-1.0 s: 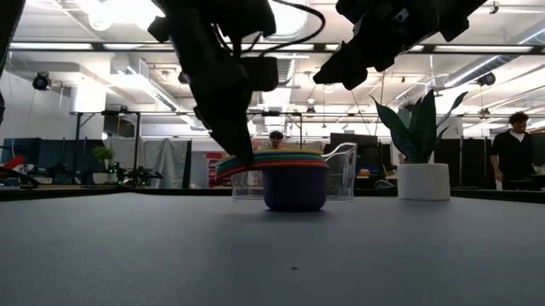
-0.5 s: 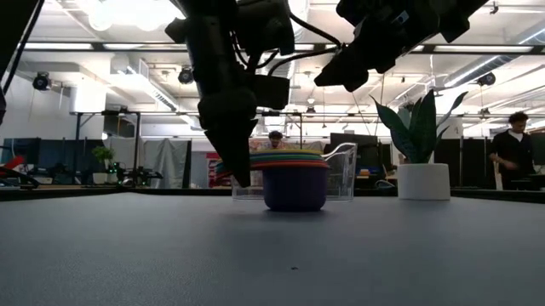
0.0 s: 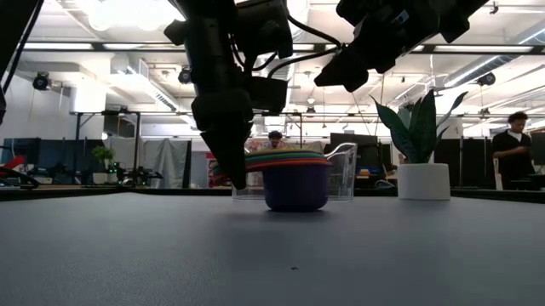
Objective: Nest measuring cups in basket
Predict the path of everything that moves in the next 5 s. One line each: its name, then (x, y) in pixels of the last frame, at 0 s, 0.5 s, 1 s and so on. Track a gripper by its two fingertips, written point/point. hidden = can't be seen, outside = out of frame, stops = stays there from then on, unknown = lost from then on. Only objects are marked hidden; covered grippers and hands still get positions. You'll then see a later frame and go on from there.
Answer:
stack of colorful measuring cups: (285, 177) (286, 170) (286, 139) (289, 123) (292, 114) (297, 147) (291, 172) (290, 178) stops
robot's left gripper: (240, 187)/(240, 188) (246, 175)/(246, 177) (247, 149)/(246, 149) (245, 119)/(245, 118) (267, 124)/(267, 123) (275, 153)/(275, 152) (271, 171)/(270, 171) (270, 178)/(269, 178) (264, 152)/(263, 149) (239, 61)/(240, 57) (167, 42)/(167, 42)
robot's right gripper: (319, 71)/(313, 79) (319, 70)/(313, 78) (322, 59)/(315, 67) (335, 29)/(329, 40) (335, 34)/(329, 44) (338, 47)/(333, 56) (336, 47)/(331, 56) (336, 47)/(331, 55) (335, 49)/(331, 57) (368, 40)/(361, 49) (412, 43)/(402, 52)

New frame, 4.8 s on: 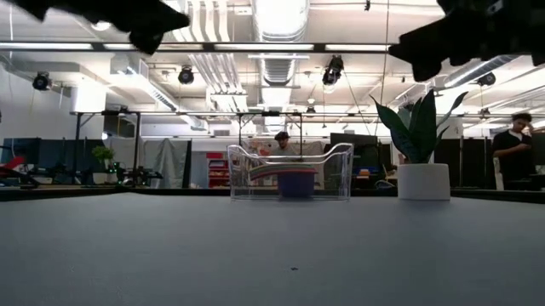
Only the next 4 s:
robot's left gripper: (192, 22)/(192, 21) (145, 76)/(145, 76) (109, 68)/(109, 68) (98, 48)/(98, 48) stops
robot's right gripper: (397, 37)/(388, 46) (425, 64)/(414, 71) (439, 44)/(438, 44) (444, 46)/(444, 46) (440, 64)/(440, 64) stops

